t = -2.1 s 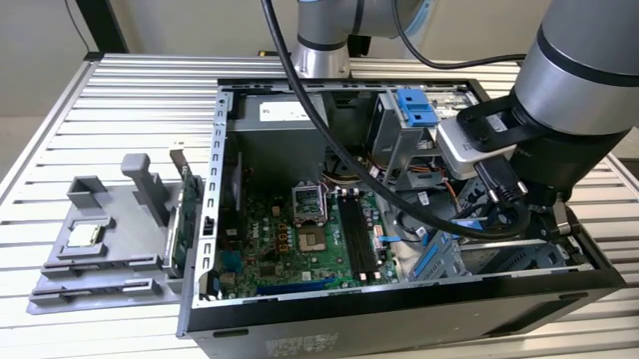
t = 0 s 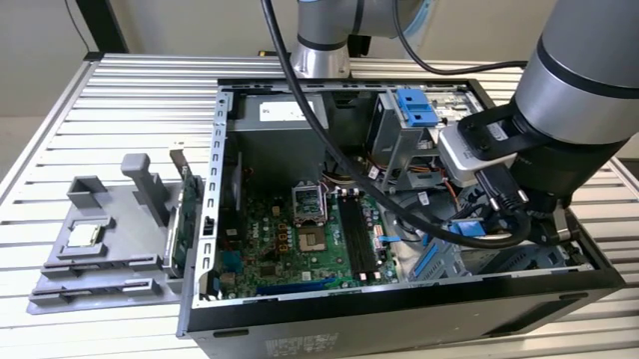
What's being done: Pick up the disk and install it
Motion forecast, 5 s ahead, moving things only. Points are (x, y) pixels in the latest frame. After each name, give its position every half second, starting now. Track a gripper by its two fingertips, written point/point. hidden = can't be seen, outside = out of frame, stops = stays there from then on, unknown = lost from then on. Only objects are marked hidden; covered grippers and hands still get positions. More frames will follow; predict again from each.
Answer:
gripper: (496, 222)/(496, 222) (494, 224)/(494, 224) (494, 224)/(494, 224) (496, 222)/(496, 222) (496, 222)/(496, 222) (496, 222)/(496, 222) (487, 200)/(511, 239) (481, 185)/(522, 252) (483, 182)/(525, 249) (485, 179)/(528, 246) (490, 177)/(535, 244)

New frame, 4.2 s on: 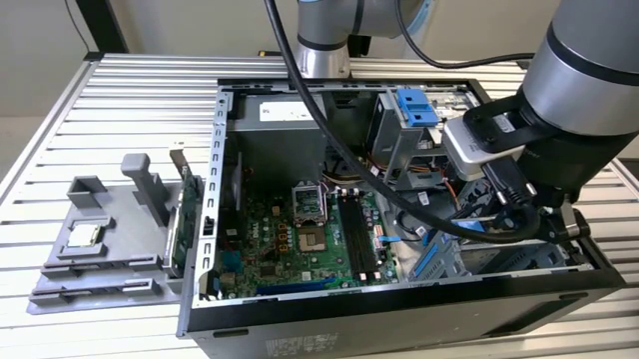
gripper: (483, 181)/(526, 249) (487, 177)/(530, 245) (490, 176)/(536, 243) (488, 175)/(537, 240) (489, 174)/(538, 240) (494, 177)/(546, 243) (499, 180)/(552, 246) (515, 202)/(538, 229) (524, 217)/(524, 217) (524, 217)/(524, 217) (504, 180)/(559, 246)

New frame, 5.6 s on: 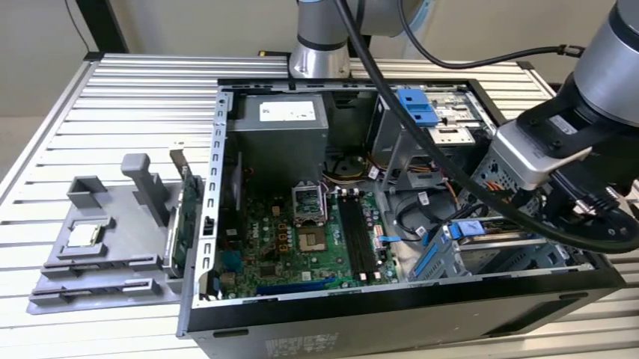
gripper: (504, 179)/(564, 244) (507, 184)/(568, 250) (506, 186)/(569, 251) (501, 185)/(568, 247) (500, 185)/(571, 243) (501, 186)/(574, 242) (503, 187)/(576, 242) (505, 187)/(578, 242) (504, 188)/(579, 240) (505, 188)/(582, 240) (508, 190)/(585, 244)

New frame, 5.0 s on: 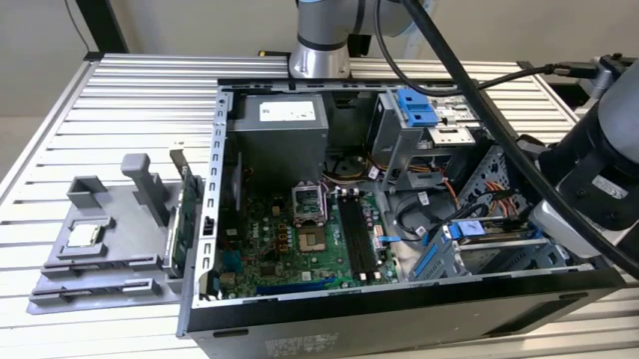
gripper: (508, 190)/(585, 244) (509, 192)/(586, 246) (508, 193)/(585, 246) (507, 193)/(584, 245) (506, 186)/(581, 239) (506, 186)/(580, 238) (505, 185)/(580, 237) (504, 183)/(578, 234) (503, 182)/(577, 233) (533, 209)/(533, 209) (533, 209)/(533, 209)

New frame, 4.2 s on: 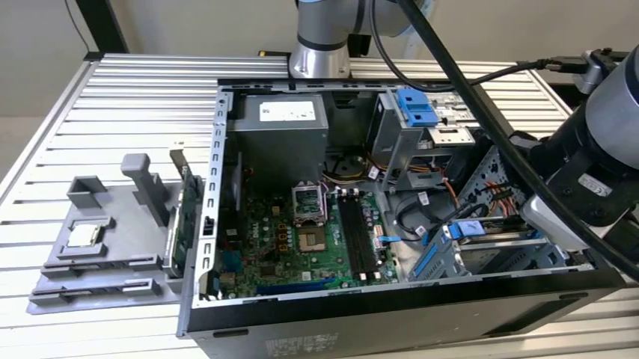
gripper: (521, 198)/(551, 219) (533, 209)/(533, 209) (533, 209)/(533, 209) (533, 209)/(533, 209) (530, 209)/(530, 209) stops

